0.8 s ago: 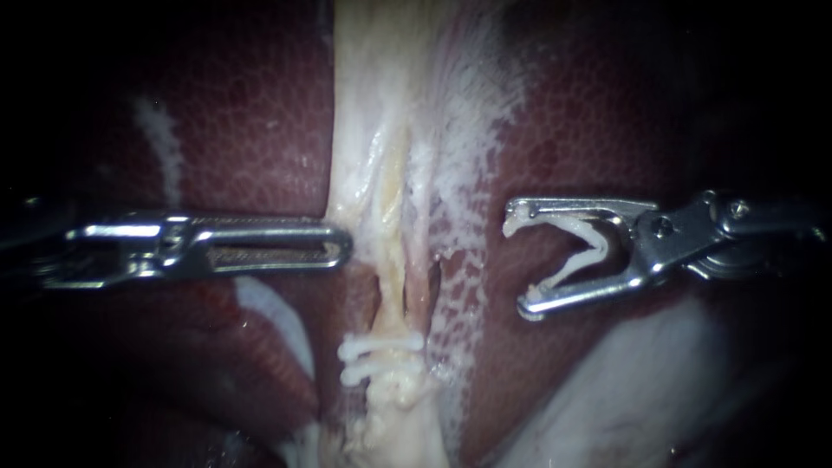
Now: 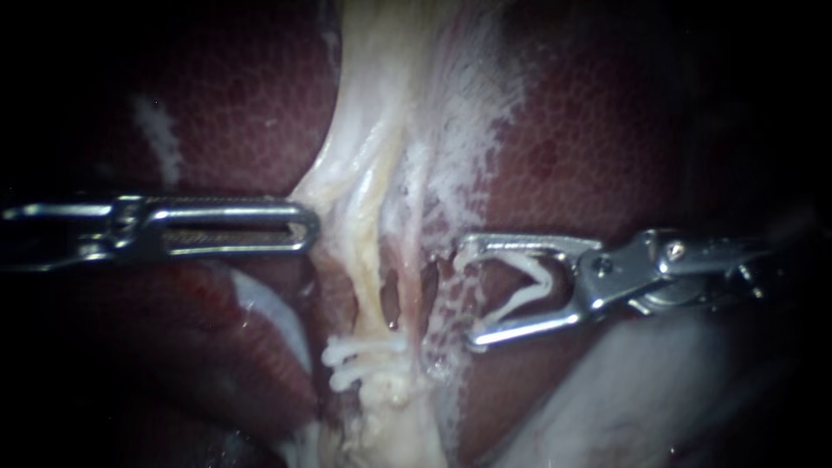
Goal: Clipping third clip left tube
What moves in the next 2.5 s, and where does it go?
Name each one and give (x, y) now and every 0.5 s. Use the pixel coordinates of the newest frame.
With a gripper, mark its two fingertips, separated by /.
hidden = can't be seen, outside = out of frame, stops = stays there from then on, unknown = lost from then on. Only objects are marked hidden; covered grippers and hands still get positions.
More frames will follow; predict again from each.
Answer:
white surgical clip: (508, 281) (425, 313) (391, 325) (365, 342) (354, 321) (354, 294)
pale gallbladder neck and duct: (365, 208) (348, 211) (347, 211) (345, 214) (346, 211) (347, 205)
closed white surgical clip: (364, 347) (352, 351) (348, 350) (343, 358) (347, 353) (354, 344)
closed white surgical clip: (368, 371) (358, 374) (355, 374) (349, 381) (352, 374) (358, 364)
left gripper: (318, 227)/(313, 221) (298, 230)/(291, 222) stops
right gripper: (459, 243)/(465, 343) (377, 273)/(385, 365) (342, 282)/(350, 380) (318, 304)/(333, 402) (306, 285)/(322, 381) (304, 257)/(317, 351)

